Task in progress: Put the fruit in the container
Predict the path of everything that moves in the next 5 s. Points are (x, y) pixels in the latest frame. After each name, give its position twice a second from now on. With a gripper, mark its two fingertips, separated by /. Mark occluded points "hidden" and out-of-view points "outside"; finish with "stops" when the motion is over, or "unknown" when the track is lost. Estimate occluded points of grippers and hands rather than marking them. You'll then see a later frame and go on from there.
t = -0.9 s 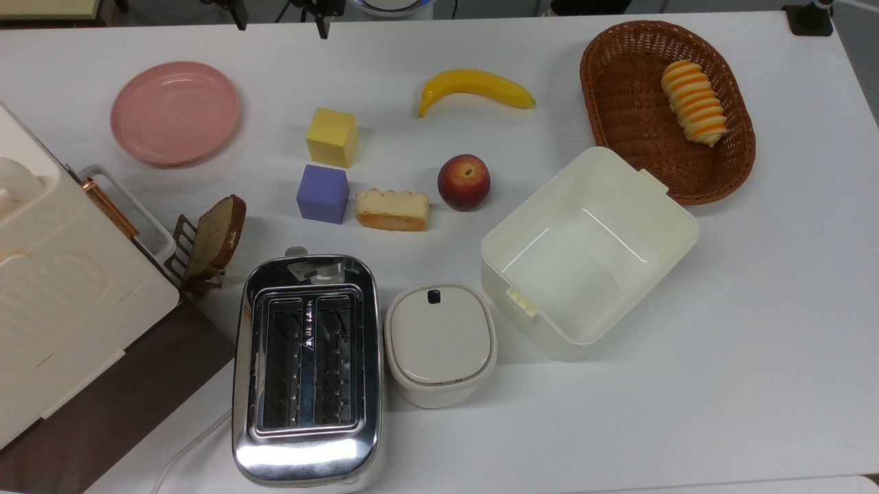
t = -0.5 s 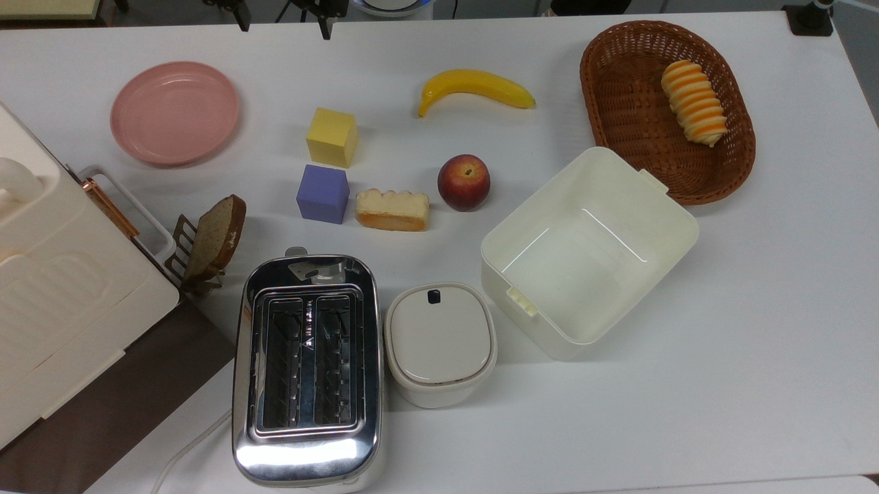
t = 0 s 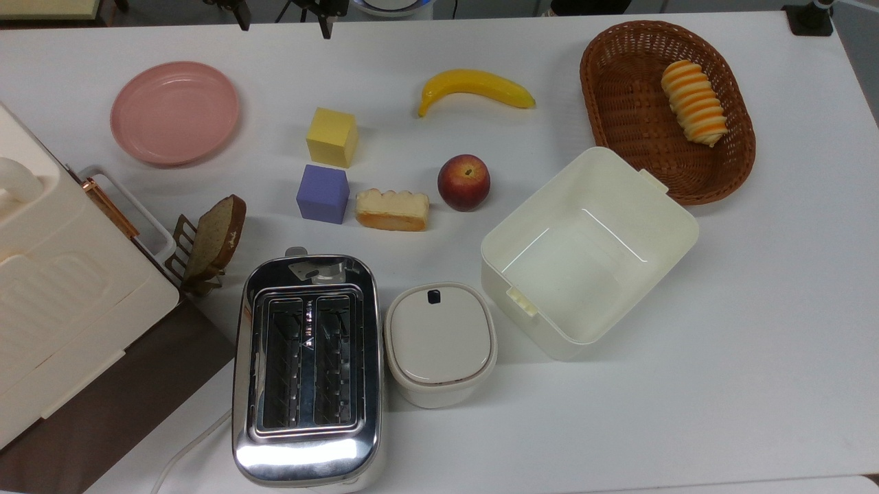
red apple: (464, 182) (464, 182) (464, 182) (464, 182) (464, 182) (464, 182) (464, 182) (464, 182) (466, 182) (462, 182) (470, 152)
gripper: (251, 25)/(325, 33) (258, 26)/(333, 33) (255, 25)/(329, 33) (248, 21)/(323, 30) (247, 20)/(322, 29) (251, 19)/(326, 27) (342, 58)/(415, 56) (430, 122)/(493, 109) (449, 170)/(500, 155) (448, 170)/(488, 159) (448, 139)/(493, 126)

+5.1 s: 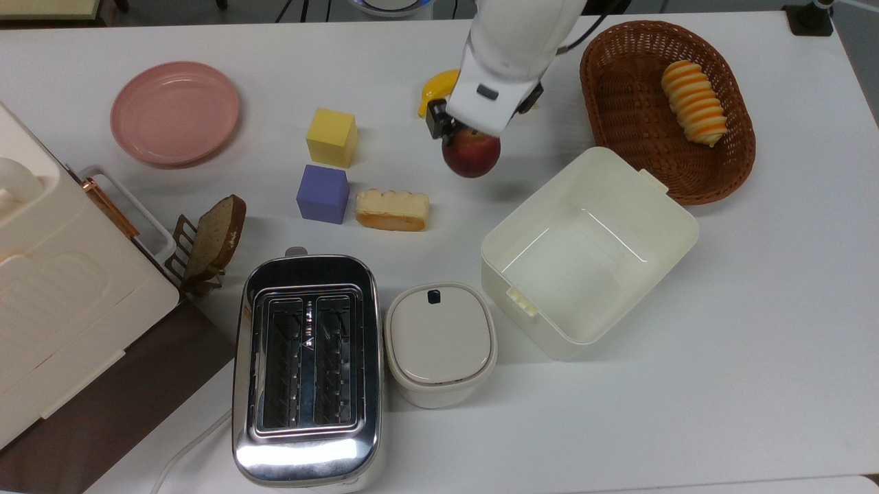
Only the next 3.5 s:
red apple: (471, 148) (480, 141) (475, 143) (477, 144) (541, 186) (564, 253) (589, 286) (595, 291)
gripper: (450, 136)/(495, 122) (455, 129)/(505, 116) (450, 130)/(501, 117) (450, 130)/(501, 117) (510, 167)/(562, 162) (540, 195)/(602, 193) (536, 194)/(605, 194) (444, 90)/(518, 98)

